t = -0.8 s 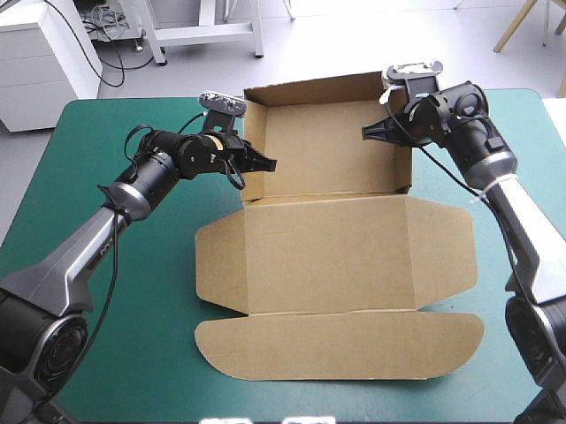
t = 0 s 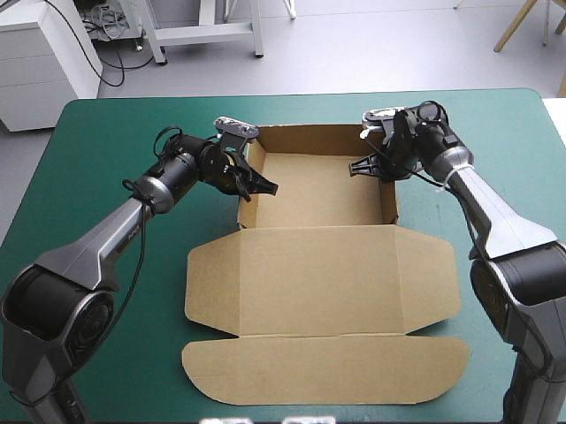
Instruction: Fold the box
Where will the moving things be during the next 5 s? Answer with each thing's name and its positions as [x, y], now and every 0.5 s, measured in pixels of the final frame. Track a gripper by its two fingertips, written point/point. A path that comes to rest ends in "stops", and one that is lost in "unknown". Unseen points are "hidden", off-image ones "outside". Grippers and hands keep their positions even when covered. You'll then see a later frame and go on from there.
brown cardboard box: [323, 269] [314, 274] [313, 275] [313, 275] [313, 275] [316, 277] [320, 280] [374, 259] [457, 248] [482, 256] [486, 252]
left gripper: [250, 180]/[256, 183] [269, 188]/[263, 206] [252, 172]/[242, 194] [193, 187]/[181, 214] [151, 249]/[144, 274] [140, 286]/[136, 306] [138, 302]/[136, 317] [138, 303]/[136, 318] [138, 301]/[136, 315] stops
right gripper: [384, 168]/[378, 170] [349, 173]/[351, 192] [352, 158]/[357, 180] [367, 135]/[373, 163] [364, 135]/[370, 163] [362, 153]/[363, 170] [364, 173]/[360, 178] [425, 153]/[419, 156] [529, 148]/[523, 150] outside outside

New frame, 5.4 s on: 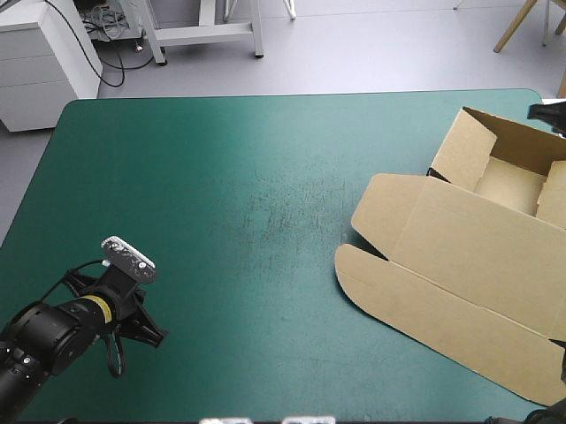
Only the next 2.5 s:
left gripper: [139, 295]/[137, 310] [142, 289]/[140, 305] [91, 323]/[120, 346] [81, 325]/[120, 336] stops
right gripper: outside [449, 125]/[445, 133] [452, 188]/[435, 201] [499, 270]/[464, 290] [525, 320]/[483, 310] [527, 325]/[485, 310]

